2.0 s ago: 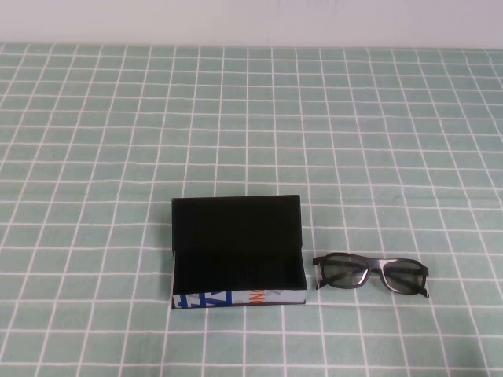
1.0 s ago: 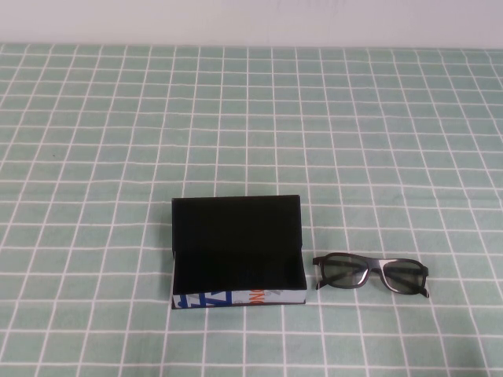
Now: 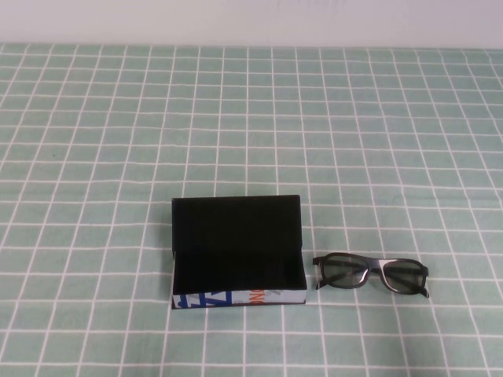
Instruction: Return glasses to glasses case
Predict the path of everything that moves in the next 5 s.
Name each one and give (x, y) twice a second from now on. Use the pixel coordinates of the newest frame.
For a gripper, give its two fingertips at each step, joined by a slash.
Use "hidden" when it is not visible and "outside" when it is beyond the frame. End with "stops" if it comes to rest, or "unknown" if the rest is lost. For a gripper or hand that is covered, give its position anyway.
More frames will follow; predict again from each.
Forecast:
robot's right gripper: outside outside outside outside (418, 219)/(418, 219) (386, 242)/(387, 212) (373, 277)/(372, 245) (384, 288)/(385, 258) (371, 284)/(373, 255) (372, 284)/(374, 263) (379, 276)/(380, 255)

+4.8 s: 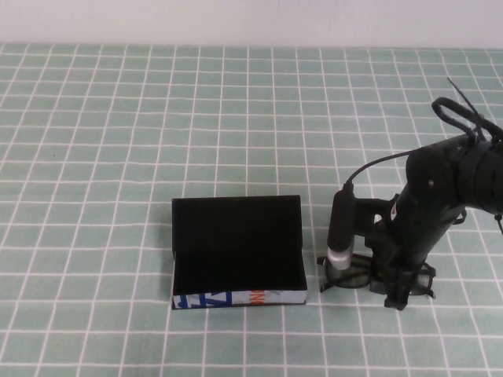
black sunglasses: (377, 276) (384, 274) (385, 276) (385, 275) (385, 274) (378, 272) (345, 264) (312, 257) (281, 251) (256, 252) (243, 262)
robot's right gripper: (378, 288)/(379, 268) (382, 263)/(384, 242) (377, 274)/(384, 239) (375, 291)/(380, 259) (376, 287)/(379, 270) (376, 280)/(379, 263) (385, 249)/(389, 230) (337, 262)/(339, 240) (271, 248)/(270, 225) (252, 260)/(249, 240) (242, 263)/(238, 243)

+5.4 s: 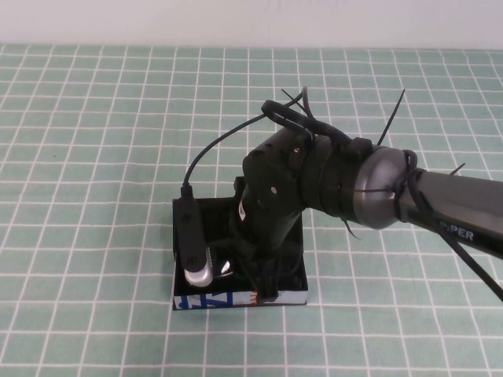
robot's left gripper: outside outside outside outside outside outside outside outside (89, 259)/(89, 259) (145, 288)/(145, 288) (217, 319)/(217, 319)
robot's right gripper: (244, 270)/(240, 249) (242, 272)/(237, 243) (244, 256)/(244, 250) (237, 188)/(237, 187) (235, 129)/(235, 129) (334, 41)/(334, 41) outside (386, 12)/(386, 12) (334, 92)/(335, 92) (317, 126)/(317, 126) (303, 125)/(303, 125)

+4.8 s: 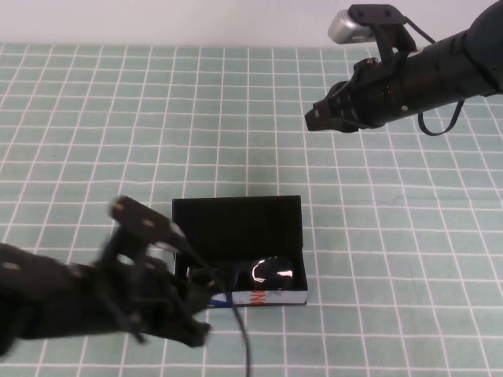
black glasses case: (238, 252) (240, 250) (241, 248) (243, 246) (242, 252) (241, 259) (240, 265) stops
robot's left gripper: (206, 300)/(206, 300) (220, 296)/(221, 296) (225, 303)/(225, 303) (245, 299)/(245, 299) (245, 299)/(245, 299) (244, 300)/(244, 300) (244, 300)/(244, 300) (255, 313)/(255, 313) (277, 232)/(277, 232) (206, 189)/(206, 189) (109, 201)/(109, 201)
robot's right gripper: (312, 122)/(312, 122) (291, 137)/(292, 137) (282, 139)/(282, 139) (280, 141)/(280, 141) (274, 184)/(274, 184) (262, 198)/(262, 198) (244, 236)/(244, 236) (247, 270)/(247, 270) (270, 103)/(270, 103) outside outside

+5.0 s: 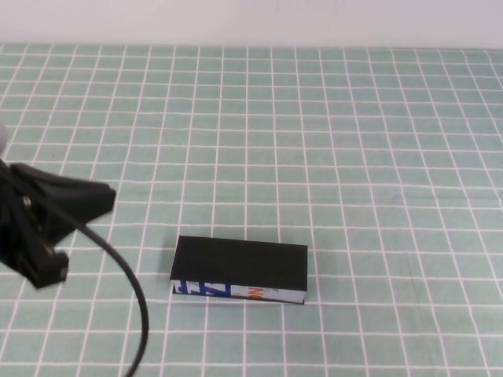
robot's left gripper: (109, 201)/(109, 201) (127, 223)/(127, 223) (128, 225)/(128, 225) (120, 210)/(120, 210) (90, 171)/(90, 171) outside outside outside outside stops
robot's right gripper: outside outside outside (484, 358)/(484, 358) (479, 372)/(479, 372) (479, 372)/(479, 372) (479, 373)/(479, 373) (479, 373)/(479, 373) (479, 373)/(479, 373) (479, 373)/(479, 373) (486, 369)/(486, 369)

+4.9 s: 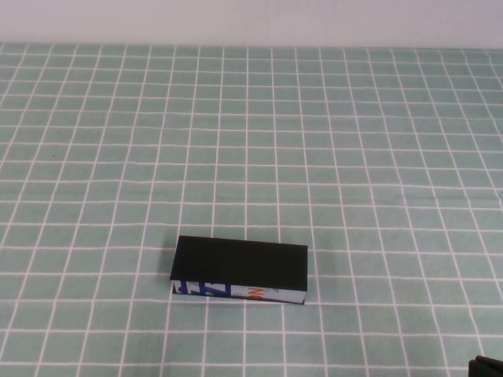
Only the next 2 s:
robot's right gripper: (479, 373)/(479, 373) outside outside outside outside

